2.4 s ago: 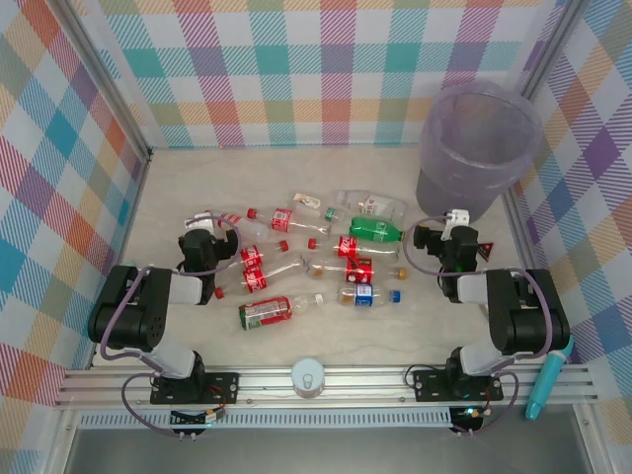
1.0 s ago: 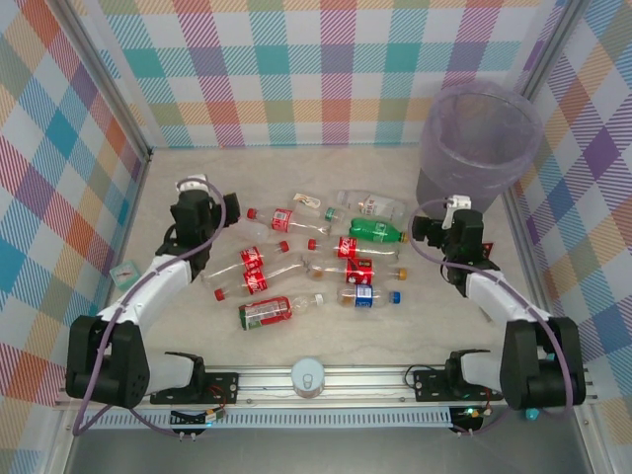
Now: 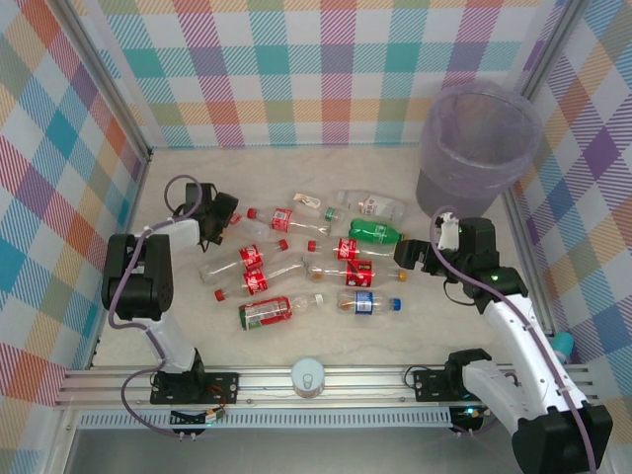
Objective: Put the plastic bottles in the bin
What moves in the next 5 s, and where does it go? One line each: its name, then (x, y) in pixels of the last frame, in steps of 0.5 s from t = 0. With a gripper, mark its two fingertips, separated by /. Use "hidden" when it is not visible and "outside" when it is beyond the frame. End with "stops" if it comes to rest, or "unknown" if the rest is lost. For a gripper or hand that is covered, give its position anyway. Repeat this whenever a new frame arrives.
white bottle with red cap: (242, 225) (243, 225) (235, 207) (299, 216) (340, 221) (345, 220) (354, 215) (362, 210) (448, 130) (491, 106) (483, 125)
robot's left gripper: (221, 229)/(232, 205) (224, 231)/(228, 214) (217, 208)/(220, 194) (288, 205)/(295, 196) (332, 210)/(337, 202) (337, 210)/(342, 203) (343, 213)/(348, 205) (341, 208)/(354, 189) (282, 202)/(304, 185) (234, 254)/(262, 236) (213, 269)/(241, 249)
robot's right gripper: (397, 249)/(427, 254) (398, 257)/(427, 264) (398, 251)/(425, 258) (356, 232)/(377, 232) (344, 234)/(366, 234) (348, 241)/(369, 244) (349, 245)/(363, 249) (359, 244)/(370, 247) (424, 166)/(440, 167) (489, 131)/(506, 133) (474, 140)/(493, 143)

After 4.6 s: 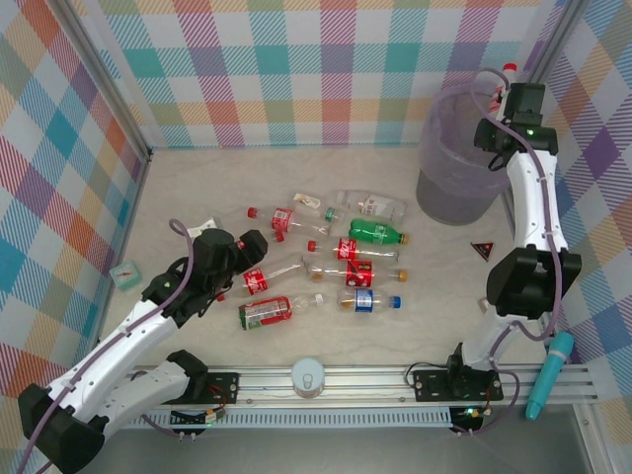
white bottle with red cap: (497, 105) (479, 131) (464, 156) hidden hidden hidden hidden hidden hidden hidden hidden
cola bottle with red cap: (241, 253) (241, 253) (241, 253) (241, 255) (239, 254) (235, 252) (225, 245) (228, 210) (281, 222) (306, 218) (335, 191)
robot's left gripper: (229, 256)/(257, 239) (211, 274)/(238, 254) (210, 271)/(242, 257) (225, 238)/(258, 246) (237, 237)/(265, 250) (241, 238)/(258, 246) (229, 227)/(246, 234) (224, 195)/(241, 192) (276, 210)/(285, 202) (303, 204)/(310, 196) (309, 202)/(316, 193)
robot's right gripper: (484, 134)/(501, 136) (471, 140)/(494, 143) (466, 131)/(501, 136) (448, 165)/(479, 174) (430, 218)/(456, 228) (425, 229)/(449, 241) (420, 234)/(442, 247) (353, 243)/(370, 239) (314, 245)/(328, 237) (308, 235)/(321, 229) (310, 233)/(323, 227)

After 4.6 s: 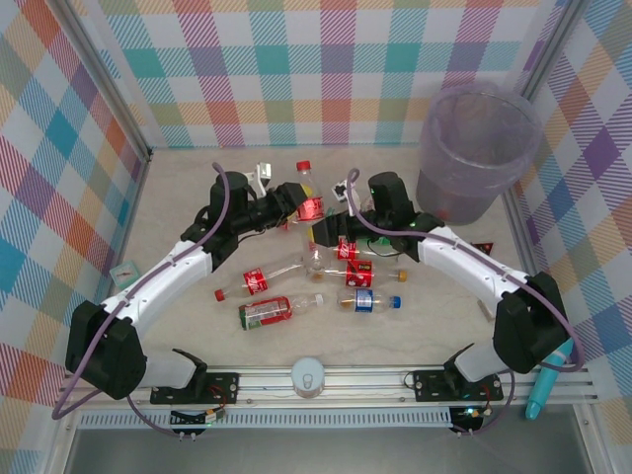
cola bottle with red cap: (311, 217) (341, 185) (371, 153) (414, 125) (478, 106) (473, 139) hidden hidden hidden hidden hidden
cola bottle with red cap: (262, 277) (262, 277) (262, 277) (262, 277) (262, 277) (262, 277) (262, 277) (262, 277) (264, 279) (265, 274) (257, 257)
robot's left gripper: (304, 202)/(310, 194) (309, 201)/(317, 192) (289, 202)/(304, 186) (239, 235)/(264, 220) (200, 260)/(232, 247) (200, 279)/(231, 265) (225, 255)/(259, 255) (263, 248)/(290, 263) (276, 260)/(297, 275) (280, 258)/(293, 268) (263, 238)/(277, 246)
robot's right gripper: (307, 234)/(321, 228) (311, 232)/(323, 226) (321, 225)/(333, 219) (445, 103)/(468, 103) (475, 115)/(496, 116) (474, 118)/(504, 121) (465, 123)/(504, 128) (445, 169)/(478, 178) (440, 209)/(471, 220) (442, 216)/(475, 228) (435, 217)/(465, 227)

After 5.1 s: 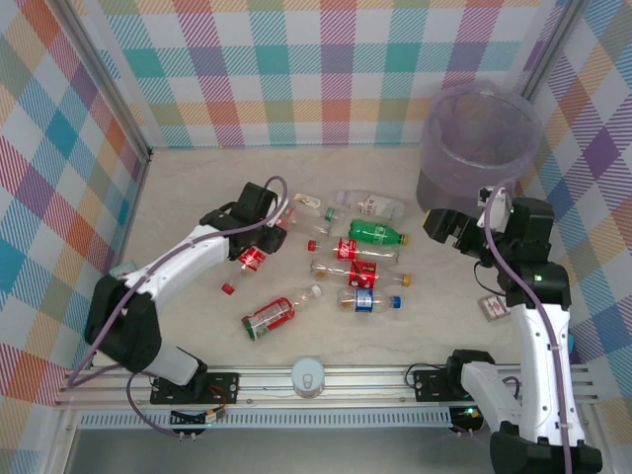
cola bottle with red cap: (256, 254) (272, 251) (288, 248) (298, 246) (331, 204) (426, 124) (493, 113) (488, 140) hidden hidden hidden
robot's left gripper: (262, 228)/(277, 236) (281, 223)/(296, 232) (297, 226)/(311, 236) (300, 219)/(314, 228) (278, 212)/(309, 228) (262, 255)/(294, 269) (258, 269)/(291, 284) (253, 286)/(286, 298) (258, 295)/(291, 308) (260, 293)/(293, 307) (258, 303)/(290, 317)
robot's right gripper: (426, 217)/(452, 226) (338, 219)/(357, 223) (315, 208)/(330, 213) (307, 208)/(318, 214) (321, 195)/(333, 200) (448, 75)/(472, 78) (509, 82)/(534, 87) (488, 111)/(509, 116) (475, 130)/(502, 138) (481, 113)/(516, 124) (439, 171)/(468, 181)

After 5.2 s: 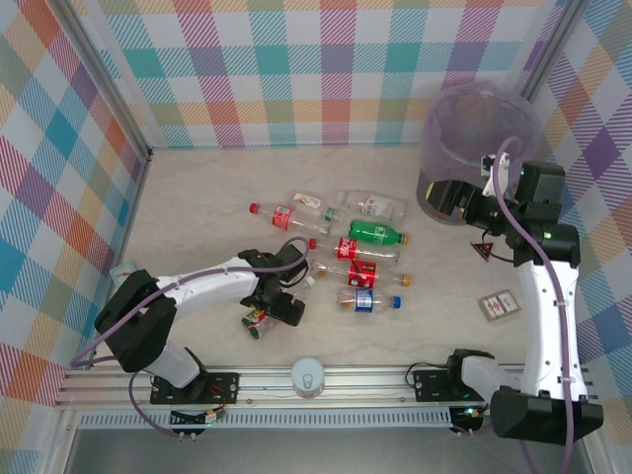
bottle with red and green label: (276, 307) (276, 303) (283, 286) (300, 260) (317, 257) (327, 262) (330, 273) (330, 308) (327, 320) (325, 309) (322, 297)
bottle with blue label: (368, 300) (368, 300) (368, 300) (368, 300) (368, 300) (368, 300) (377, 300) (390, 313) (396, 323) (401, 326) (405, 328)
red-label bottle with yellow cap: (359, 274) (359, 274) (359, 274) (359, 274) (359, 274) (359, 274) (359, 274) (359, 274) (360, 270) (360, 265) (360, 260)
robot's left gripper: (260, 305)/(291, 318) (269, 306)/(290, 316) (273, 276)/(292, 282) (298, 251)/(317, 257) (318, 250)/(335, 257) (327, 255)/(343, 263) (324, 248)/(348, 259) (308, 254)/(337, 268) (311, 303)/(335, 328) (306, 314)/(327, 340) (306, 295)/(323, 310)
robot's right gripper: (430, 191)/(456, 200) (403, 233)/(423, 246) (365, 238)/(383, 247) (352, 236)/(366, 246) (342, 228)/(355, 238) (333, 223)/(342, 231) (338, 224)/(346, 229) (352, 217)/(365, 223) (375, 233)/(398, 239) (375, 239)/(399, 246) (372, 246)/(394, 253)

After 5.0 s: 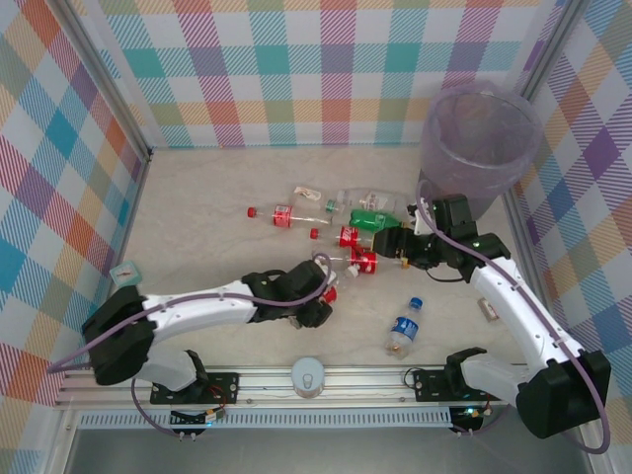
bottle with red and green label: (322, 297) (323, 271) (331, 262) (337, 252) (368, 209) (455, 118) (472, 132) (479, 146) (470, 155) (463, 162) (459, 166)
green bottle: (379, 221) (381, 205) stops
clear bottle with white label: (373, 201) (376, 185) stops
robot's left gripper: (306, 294)/(323, 309) (308, 272)/(325, 283) (317, 263)/(335, 274) (323, 257)/(340, 268) (317, 238)/(349, 257) (312, 248)/(343, 264) (303, 252)/(335, 268) (302, 255)/(334, 271) (304, 260)/(336, 276) (351, 266)/(380, 289) (383, 309)/(408, 336)
robot's right gripper: (372, 246)/(394, 253) (358, 239)/(376, 249) (333, 237)/(351, 246) (335, 236)/(346, 242) (359, 191)/(371, 195) (482, 82)/(502, 89) (488, 106)/(509, 110) (481, 132)/(500, 134) (472, 138)/(501, 142) (477, 127)/(517, 137) (466, 188)/(505, 205)

